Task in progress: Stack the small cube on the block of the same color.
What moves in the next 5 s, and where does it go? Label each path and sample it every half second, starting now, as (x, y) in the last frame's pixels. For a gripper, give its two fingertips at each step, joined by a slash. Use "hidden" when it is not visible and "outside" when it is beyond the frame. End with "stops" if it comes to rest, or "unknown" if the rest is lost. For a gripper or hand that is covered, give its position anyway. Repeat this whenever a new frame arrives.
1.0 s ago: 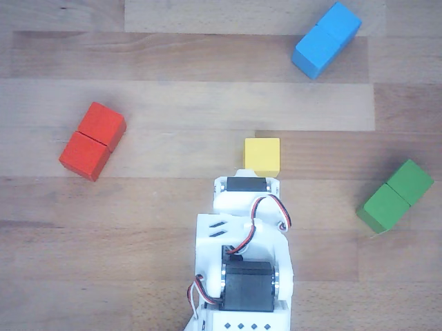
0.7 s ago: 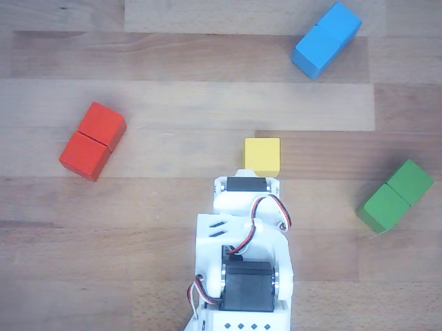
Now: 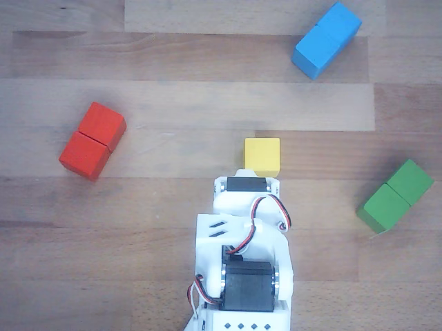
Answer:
white robot gripper: (245, 177)/(245, 183) (245, 177)/(245, 183) (245, 177)/(245, 183) (247, 174)/(247, 181) (255, 131)/(255, 140) (260, 122)/(260, 131) (264, 113)/(264, 123) (249, 114)/(250, 124) (234, 115)/(235, 125) (257, 119)/(257, 128) (297, 123)/(295, 133)

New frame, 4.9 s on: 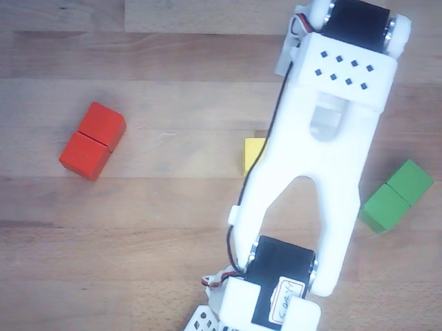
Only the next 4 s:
white robot gripper: (320, 124)/(317, 134) (207, 119)/(209, 129) (269, 116)/(269, 126) (263, 127)/(263, 137) (258, 134)/(257, 143) (255, 136)/(255, 145) (254, 157)/(253, 165) (252, 175)/(251, 182) (252, 175)/(251, 182)

